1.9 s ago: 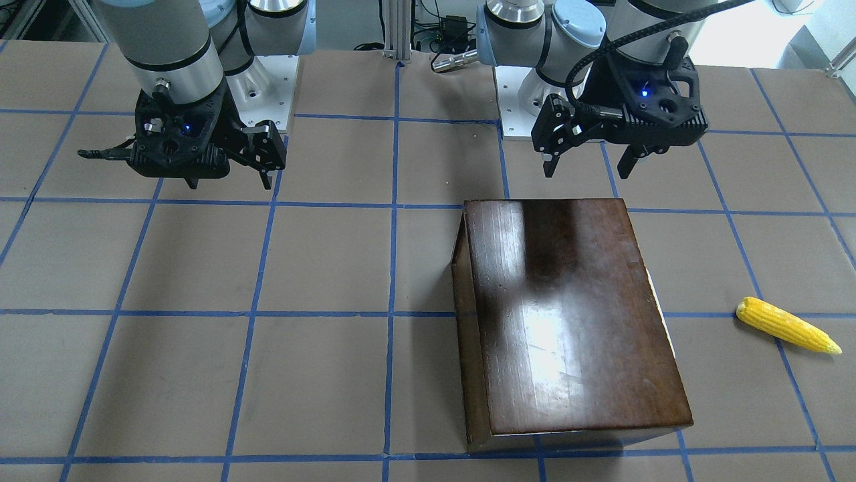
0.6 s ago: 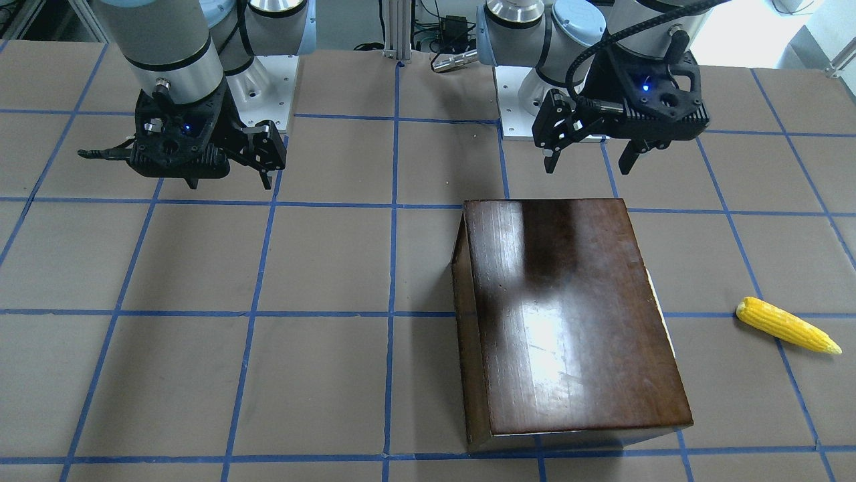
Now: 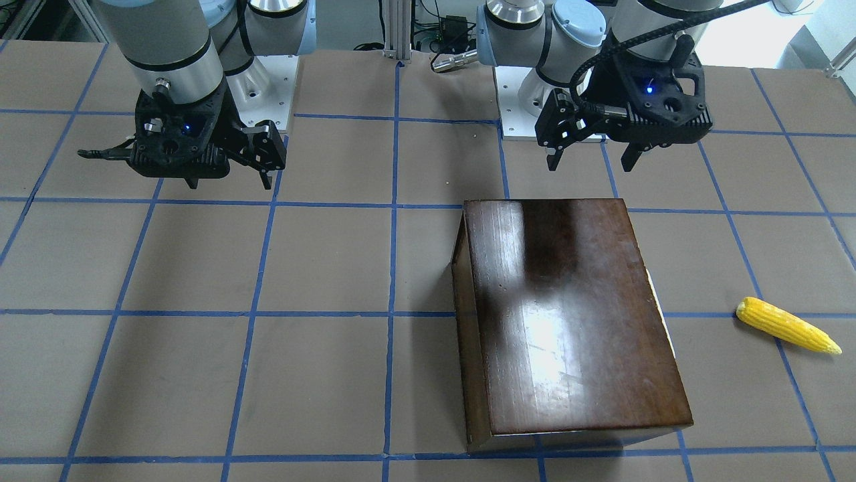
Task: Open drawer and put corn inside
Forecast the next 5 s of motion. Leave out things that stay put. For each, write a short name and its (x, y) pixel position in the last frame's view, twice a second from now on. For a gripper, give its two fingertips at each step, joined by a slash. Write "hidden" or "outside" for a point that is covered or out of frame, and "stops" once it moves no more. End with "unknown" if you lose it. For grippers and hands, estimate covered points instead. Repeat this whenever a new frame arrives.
robot's left gripper: (620, 169)/(552, 167) (637, 166)/(569, 167) (684, 177)/(618, 178) (748, 215)/(687, 211) (761, 254)/(706, 243) (741, 287)/(692, 272) (725, 298)/(680, 286) (706, 305)/(663, 298) (697, 308)/(656, 302) (692, 314)/(652, 307) (689, 319)/(650, 312)

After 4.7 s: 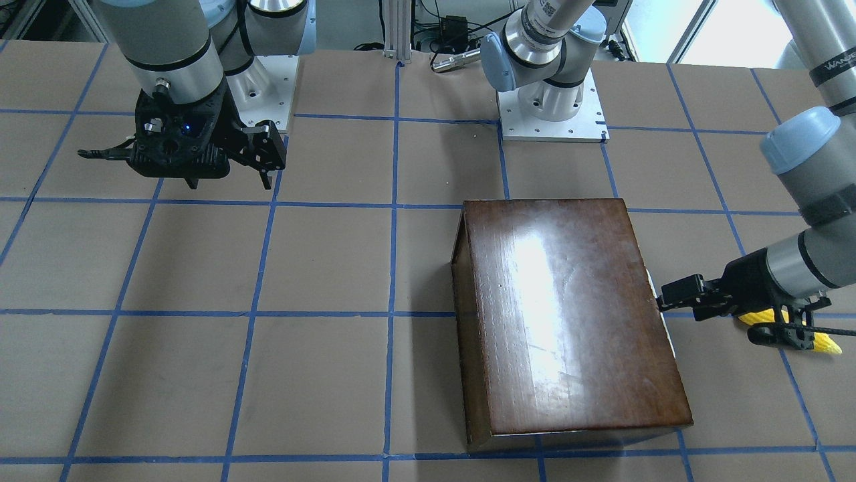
wooden drawer with white handle: (623, 315) (626, 315) (629, 315) (634, 315) (640, 315) (659, 315) (678, 315) (685, 315) stops
robot's left gripper: (690, 316)/(651, 309) (687, 321)/(648, 315) (694, 327)/(655, 320) (702, 328)/(662, 322) (713, 326)/(674, 322) (730, 322)/(693, 319) (745, 317)/(709, 316) (750, 316)/(715, 315) (768, 308)/(730, 307) (805, 299)/(760, 292) (817, 307)/(771, 292)

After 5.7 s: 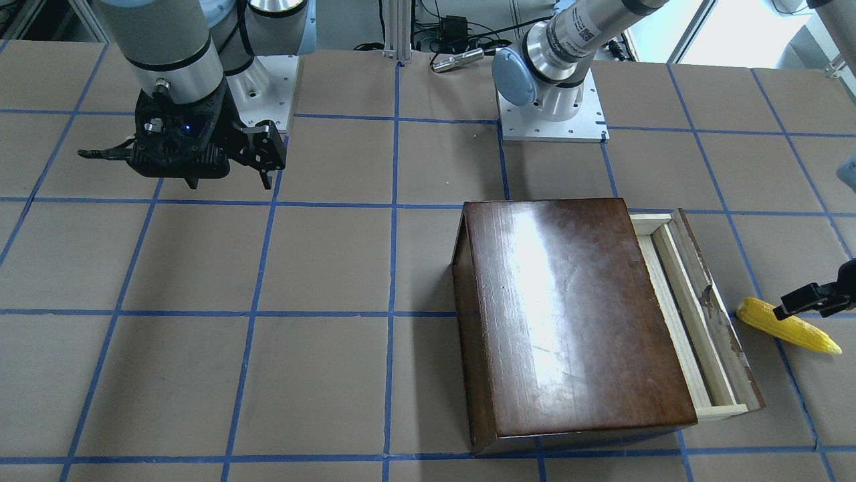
yellow corn cob: (788, 325) (788, 325) (789, 327) (792, 331) (795, 333) (799, 329) (804, 314) (792, 301) (767, 288) (740, 288) (712, 295)
robot's left gripper: (817, 312)/(777, 316) (804, 305)/(772, 319) (798, 314)/(770, 329) (790, 322)/(772, 331) (788, 324)/(774, 331) (792, 323)/(777, 330) (796, 308)/(787, 312) (798, 281)/(785, 282) (773, 270)/(757, 266) (728, 277)/(712, 271) (705, 283)/(690, 277)

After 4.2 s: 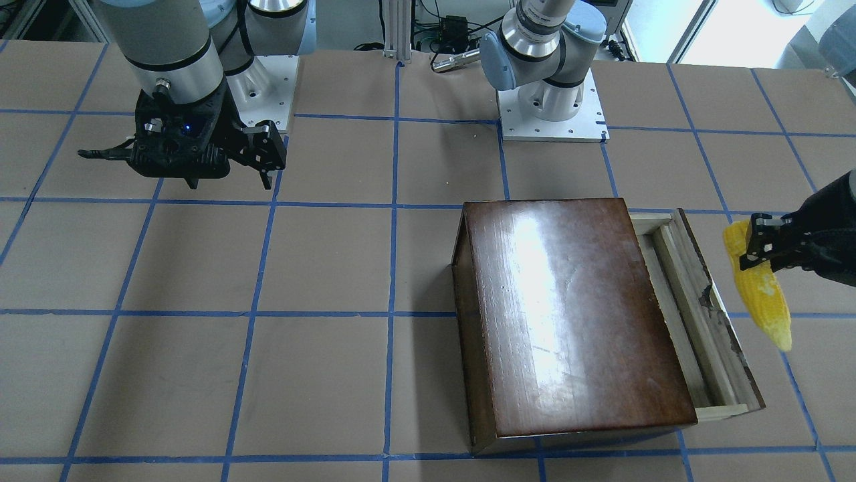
yellow corn cob: (758, 284) (730, 290) (702, 297) (694, 298) (690, 298) (662, 303) hidden hidden hidden hidden hidden
robot's left gripper: (757, 271)/(741, 266) (715, 279)/(700, 274) (700, 284)/(685, 279) (693, 284)/(679, 280) (699, 285)/(675, 278) (717, 284)/(672, 270) (740, 275)/(684, 259) (762, 250)/(698, 234) (716, 221)/(649, 212) (626, 190)/(558, 185) (607, 165)/(539, 161)

